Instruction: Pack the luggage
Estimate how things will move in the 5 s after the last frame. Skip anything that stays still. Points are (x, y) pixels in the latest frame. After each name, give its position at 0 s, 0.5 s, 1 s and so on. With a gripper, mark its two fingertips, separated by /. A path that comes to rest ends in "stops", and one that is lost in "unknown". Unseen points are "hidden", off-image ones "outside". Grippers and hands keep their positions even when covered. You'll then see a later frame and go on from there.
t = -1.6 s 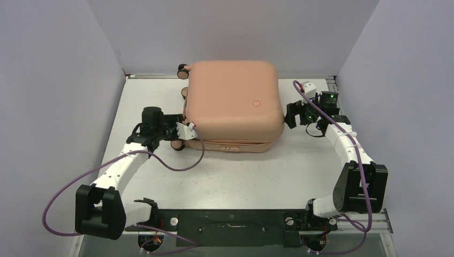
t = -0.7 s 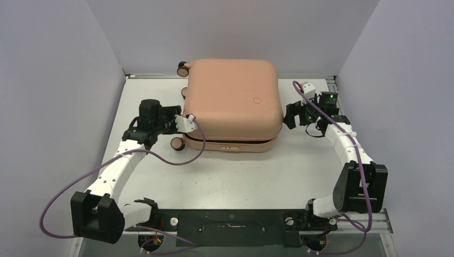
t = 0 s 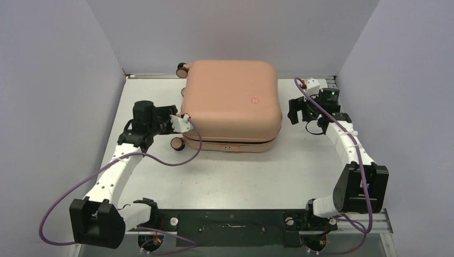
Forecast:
robot's left gripper: (169, 110)/(172, 120) (169, 115)/(172, 125) (160, 107)/(168, 125) (135, 97)/(153, 113) (135, 106)/(151, 111) (172, 116)/(173, 117) (178, 125)/(178, 125) (162, 119)/(162, 119) (173, 106)/(174, 107) (199, 138)/(199, 139) (195, 139)/(195, 139)
robot's right gripper: (290, 115)/(307, 108) (289, 114)/(307, 108) (289, 114)/(307, 108) (290, 115)/(308, 109) (294, 110)/(313, 102) (289, 113)/(304, 100) (284, 113)/(298, 96) (292, 93)/(311, 89) (279, 88)/(294, 90) (272, 84)/(285, 88) (271, 86)/(284, 90)

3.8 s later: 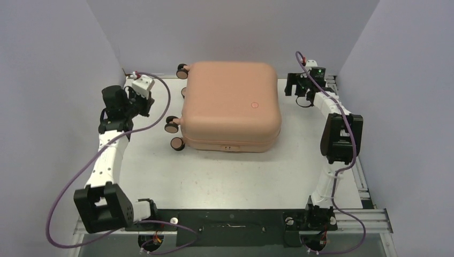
pink hard-shell suitcase: (230, 107) (228, 106) (226, 106) (224, 106) (222, 106) (220, 106) (219, 106) (217, 106) (215, 106) (213, 106) (211, 106)
robot's left gripper: (154, 100)/(154, 100) (196, 126)/(196, 127) (196, 141)/(196, 142) (188, 128)/(188, 129) (178, 116)/(178, 116) (163, 110)/(163, 110) (135, 100)/(135, 100) (135, 88)/(135, 88) (144, 87)/(164, 98) (145, 95)/(166, 99) (133, 112)/(154, 110)
robot's right gripper: (286, 90)/(303, 90) (274, 84)/(287, 88) (271, 86)/(284, 90) (272, 89)/(285, 93) (275, 88)/(289, 91) (272, 88)/(286, 91) (257, 115)/(272, 112) (258, 117)/(270, 110) (272, 113)/(286, 104) (271, 115)/(284, 108) (271, 117)/(283, 110)

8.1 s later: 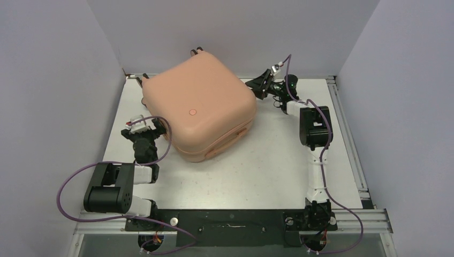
pink hard-shell suitcase: (199, 106) (199, 106) (199, 106) (199, 106) (199, 106) (198, 107) (198, 108) (202, 106) (205, 105) (208, 106) (209, 106)
robot's left gripper: (137, 124)/(156, 118) (137, 124)/(156, 118) (137, 124)/(156, 118) (137, 124)/(156, 118) (135, 117)/(156, 116) (128, 116)/(149, 115) (118, 112)/(139, 111) (130, 104)/(149, 104) (143, 97)/(161, 98) (141, 108)/(159, 109) (137, 103)/(157, 110)
robot's right gripper: (245, 84)/(247, 90) (245, 91)/(245, 94) (248, 94)/(248, 94) (249, 96)/(251, 98) (245, 102)/(249, 104) (243, 109)/(248, 110) (243, 120)/(249, 119) (249, 119)/(255, 114) (255, 129)/(259, 120) (256, 137)/(258, 127) (252, 124)/(253, 122)

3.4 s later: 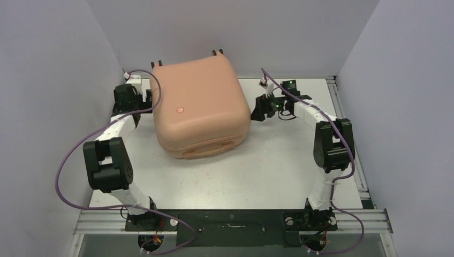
robot's left gripper: (128, 106)/(148, 106) (141, 96)/(160, 97) (142, 108)/(161, 108) (136, 102)/(156, 108) (162, 117)/(177, 133) (199, 124)/(204, 146) (186, 109)/(196, 129) (186, 110)/(196, 131) (200, 123)/(207, 144) stops
robot's right gripper: (249, 118)/(256, 113) (253, 128)/(258, 121) (257, 138)/(259, 127) (252, 125)/(254, 120) (250, 132)/(250, 132) (258, 135)/(259, 129) (251, 131)/(253, 123) (254, 130)/(257, 121) (250, 131)/(254, 121) (249, 125)/(252, 119) (250, 127)/(250, 127)

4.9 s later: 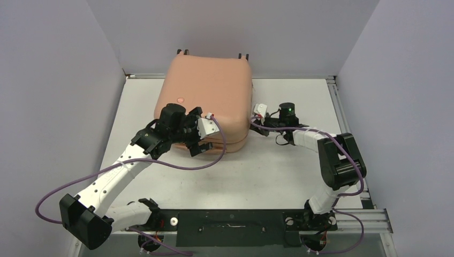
pink hard-shell suitcase: (204, 104) (204, 104) (204, 104) (205, 105) (205, 105) (205, 105) (206, 105) (207, 105) (208, 106) (211, 107) (219, 110)
robot's left gripper: (202, 124)/(209, 145) (201, 122)/(210, 142) (199, 114)/(210, 133) (198, 113)/(211, 131) (200, 113)/(213, 131) (163, 97)/(183, 106) (122, 102)/(143, 101) (127, 110)/(147, 110) (135, 114)/(155, 116) (139, 116)/(158, 119) (146, 117)/(164, 121)
robot's right gripper: (249, 126)/(249, 126) (252, 130)/(252, 129) (249, 138)/(249, 137) (248, 141)/(248, 141) (246, 143)/(246, 143) (244, 145)/(244, 145) (244, 146)/(244, 146) (246, 145)/(246, 145) (251, 144)/(251, 144) (253, 145)/(253, 145) (254, 153)/(254, 153)

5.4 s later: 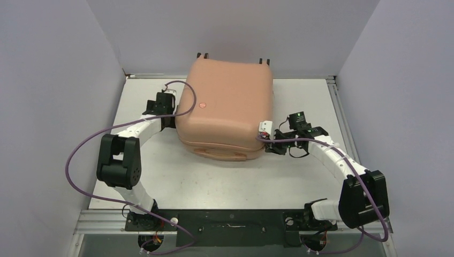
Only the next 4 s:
pink hard-shell suitcase: (226, 109) (238, 102) (245, 102) (249, 105) (253, 108) stops
robot's left gripper: (154, 121)/(173, 124) (177, 129)/(195, 133) (185, 134)/(203, 136) (188, 137)/(206, 138) (192, 138)/(209, 140) (198, 140)/(214, 143) stops
robot's right gripper: (265, 149)/(265, 149) (288, 123)/(288, 123) (294, 127)/(294, 126) (298, 133)/(298, 133) (304, 135)/(305, 135) (308, 131)/(312, 123) (306, 139)/(313, 128) (307, 132)/(313, 127) (310, 131)/(310, 130)

